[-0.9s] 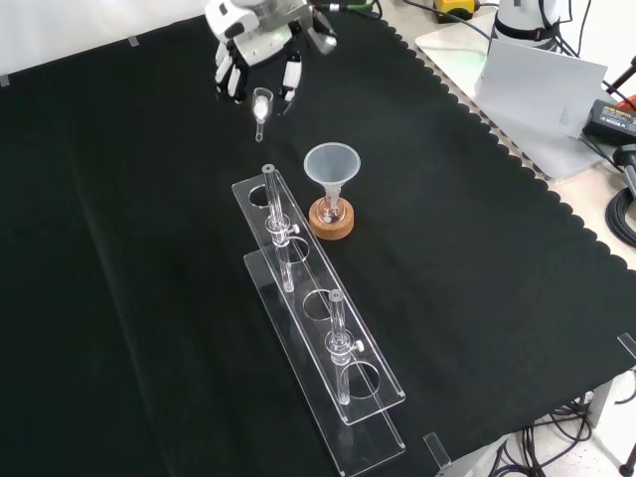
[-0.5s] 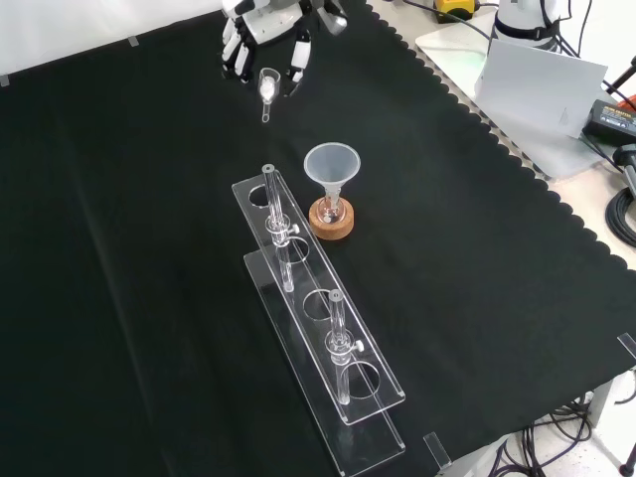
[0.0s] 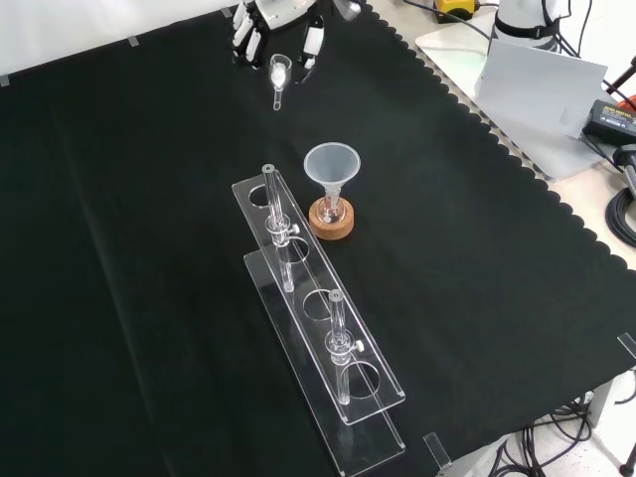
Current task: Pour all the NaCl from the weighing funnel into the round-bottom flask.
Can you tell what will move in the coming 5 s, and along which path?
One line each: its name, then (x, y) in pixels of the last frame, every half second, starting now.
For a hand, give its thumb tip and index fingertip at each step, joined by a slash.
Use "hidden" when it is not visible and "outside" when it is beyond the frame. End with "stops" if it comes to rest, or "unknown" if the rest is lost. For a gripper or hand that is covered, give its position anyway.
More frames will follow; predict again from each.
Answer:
glass weighing funnel: (279, 78) (306, 82) (320, 91) (327, 103) (329, 109) stops
white NaCl powder: (279, 74) (305, 78) (319, 87) (326, 99) (328, 106) (329, 111) (328, 114) (326, 115) (326, 116) (326, 119) (327, 129)
white five-fingered robot hand: (302, 77)/(256, 66) (328, 80)/(282, 70) (343, 88)/(296, 80) (350, 99)/(304, 94) (353, 105)/(306, 101) (353, 109)/(307, 106) (353, 110)/(306, 109) (351, 109)/(305, 109) stops

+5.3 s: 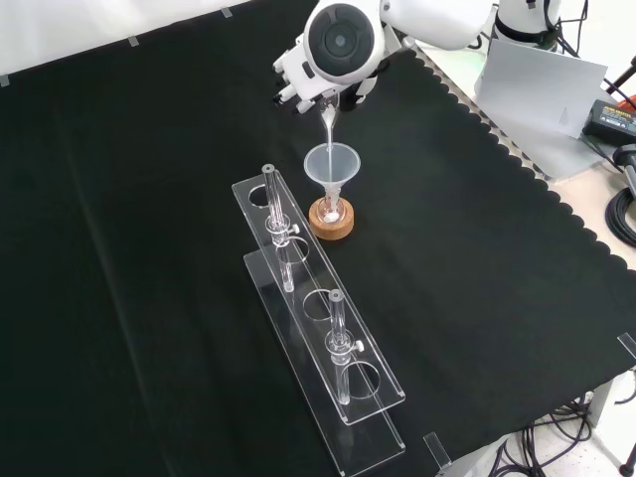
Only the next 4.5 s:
glass weighing funnel: (329, 114) (330, 115) (331, 116) (329, 116) (329, 117) (329, 118) (330, 119) (327, 114) (319, 101) (312, 91)
white NaCl powder: (329, 143) (330, 175) (332, 208) (332, 215) stops
white five-fingered robot hand: (353, 104)/(306, 109) (353, 105)/(306, 111) (354, 105)/(305, 114) (352, 106)/(304, 117) (351, 107)/(304, 119) (351, 109)/(304, 121) (352, 109)/(305, 119) (350, 104)/(303, 112) (342, 95)/(296, 97) (335, 88)/(290, 85)

